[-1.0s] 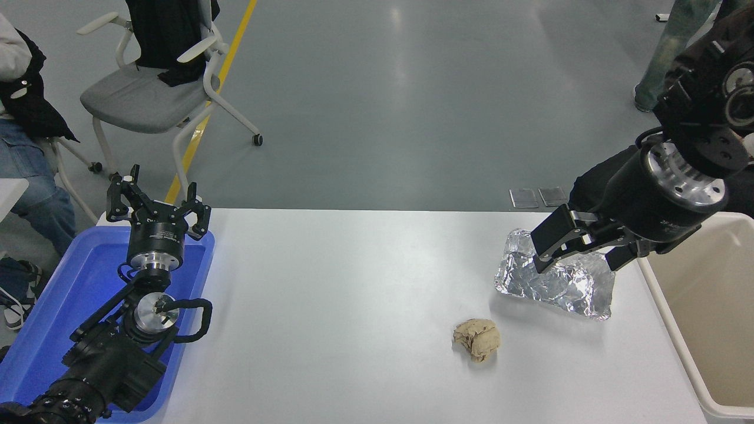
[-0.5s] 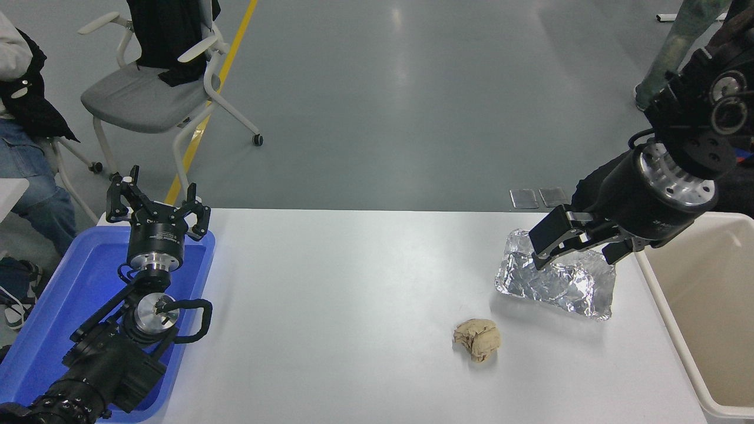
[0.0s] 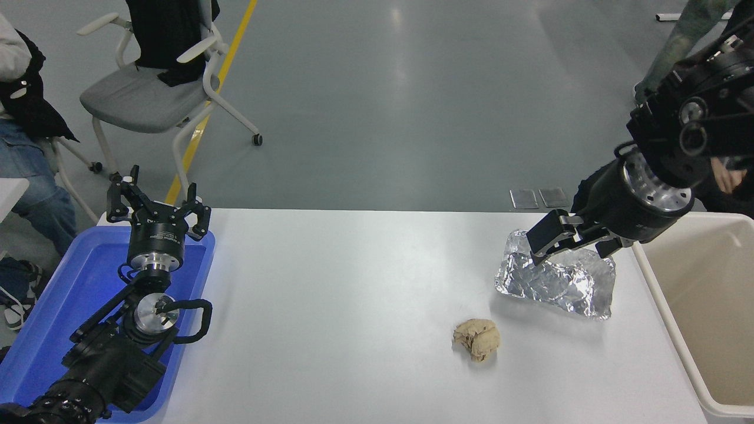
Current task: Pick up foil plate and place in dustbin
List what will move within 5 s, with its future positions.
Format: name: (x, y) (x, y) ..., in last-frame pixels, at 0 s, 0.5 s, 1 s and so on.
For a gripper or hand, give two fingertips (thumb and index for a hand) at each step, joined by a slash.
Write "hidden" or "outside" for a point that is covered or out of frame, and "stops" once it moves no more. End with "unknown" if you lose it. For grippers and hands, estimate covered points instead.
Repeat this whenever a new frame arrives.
silver foil tray: (555, 274) (555, 274) (555, 274) (555, 274) (554, 274) (556, 277) (563, 247) (577, 204) (601, 185) (681, 172) (742, 232)
human hand on the left: (742, 173)/(729, 191) outside (698, 127)/(688, 140) (690, 134)/(680, 145) (692, 135)/(681, 145) (690, 135)/(680, 145) (690, 135)/(679, 145) (687, 133)/(676, 144) outside outside (692, 137)/(680, 144)
robot's right gripper: (542, 258)/(602, 251) (562, 237)/(616, 236) (597, 252)/(648, 256) (589, 275)/(636, 282) (595, 287)/(610, 291) (603, 288)/(603, 288) (611, 247)/(611, 247) (638, 179)/(638, 179) (656, 150)/(656, 150) outside outside

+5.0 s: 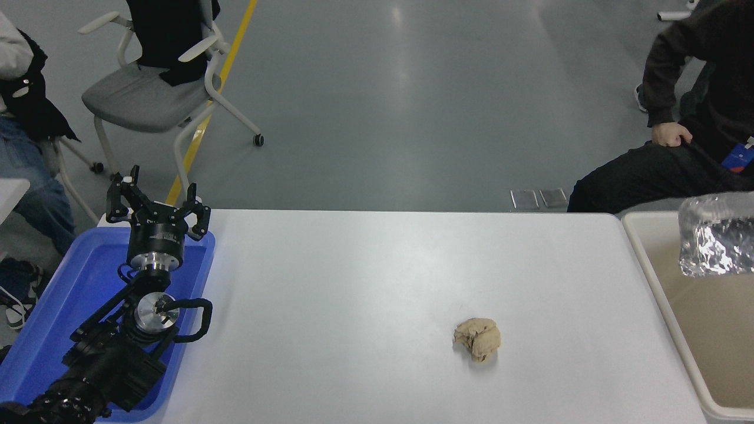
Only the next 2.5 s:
silver foil tray: (743, 233) (731, 278) (725, 305) hidden hidden hidden
robot's right gripper: outside outside outside (687, 231)/(741, 253) (583, 219)/(638, 226) (521, 256)/(586, 252)

